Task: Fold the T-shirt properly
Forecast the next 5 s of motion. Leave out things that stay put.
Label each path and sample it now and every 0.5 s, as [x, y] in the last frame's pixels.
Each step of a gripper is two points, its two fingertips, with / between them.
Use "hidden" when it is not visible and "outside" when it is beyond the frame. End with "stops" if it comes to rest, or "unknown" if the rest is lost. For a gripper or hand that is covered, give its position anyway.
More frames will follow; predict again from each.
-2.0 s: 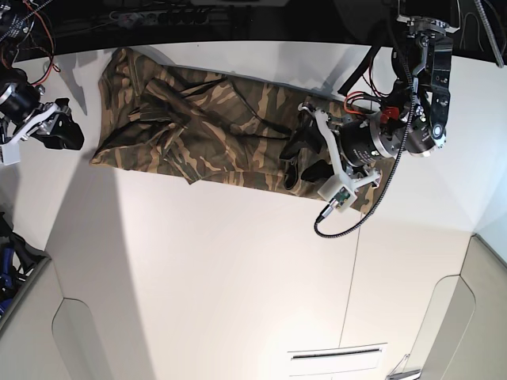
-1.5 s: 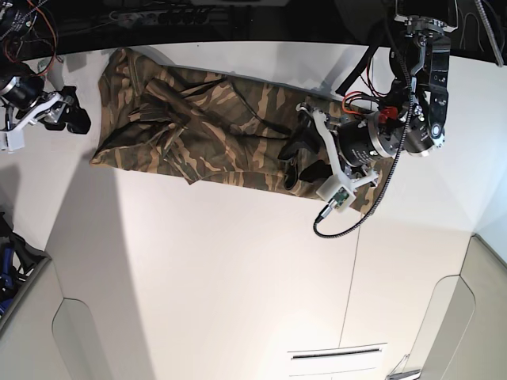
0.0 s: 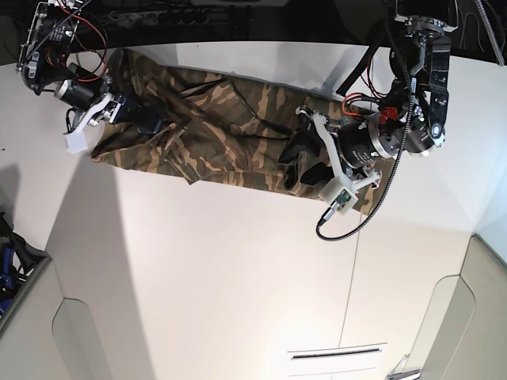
camouflage T-shirt: [228, 131] [244, 135] [237, 138] [189, 142] [216, 164] [247, 169] [281, 163] [288, 161] [288, 161] [288, 161] [293, 163]
robot's left gripper: [298, 179]/[276, 158] [340, 202]/[316, 185] [401, 211]/[377, 200] [411, 168]/[389, 158] [354, 118]/[333, 105] [330, 119]/[308, 108] [344, 118]/[323, 107] [427, 135]/[414, 132] [415, 158]/[410, 155] [292, 124]/[288, 120] [300, 120]/[296, 117]
robot's right gripper: [162, 124]/[147, 121] [168, 128]/[167, 128] [153, 142]/[152, 142] [87, 157]/[85, 157] [135, 203]/[134, 204] [249, 199]/[247, 201] [338, 129]/[320, 164] [380, 151]/[362, 189] [299, 273]/[299, 273] [272, 264]/[272, 264] [252, 229]/[252, 229]

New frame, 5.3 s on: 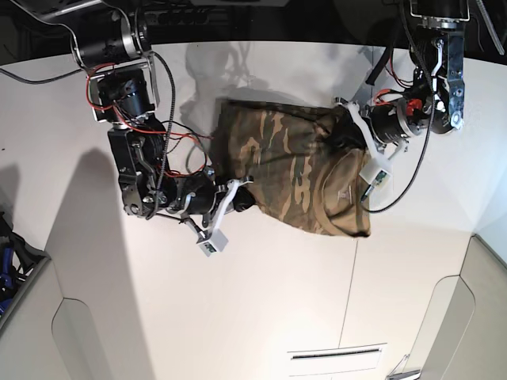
camouflage T-shirt: [296, 165] [308, 166] [312, 158] [310, 158] [306, 160] [293, 159] [295, 159] stops
robot's left gripper: [328, 142]/[324, 139] [350, 185]/[345, 182] [354, 188]/[349, 185] [383, 185]/[378, 184] [350, 163]/[345, 161] [312, 180]/[307, 177] [349, 190]/[344, 188] [380, 192]/[375, 191] [380, 183]/[375, 182] [403, 183]/[398, 182] [446, 127]/[442, 127]
robot's right gripper: [249, 205]/[249, 205] [248, 173]/[248, 173] [258, 135]/[258, 135] [237, 163]/[237, 163] [235, 174]/[235, 174] [262, 128]/[262, 128] [258, 136]/[258, 136] [261, 184]/[260, 184] [275, 170]/[275, 170] [273, 176]/[273, 176] [263, 154]/[263, 155]

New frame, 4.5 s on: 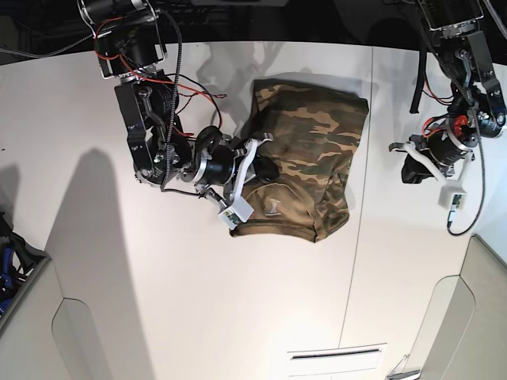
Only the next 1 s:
robot's left gripper: [403, 183]/[398, 182] [446, 127]/[442, 127] [441, 41]/[436, 40]
robot's right gripper: [273, 176]/[273, 176] [263, 154]/[263, 155] [221, 46]/[221, 46]

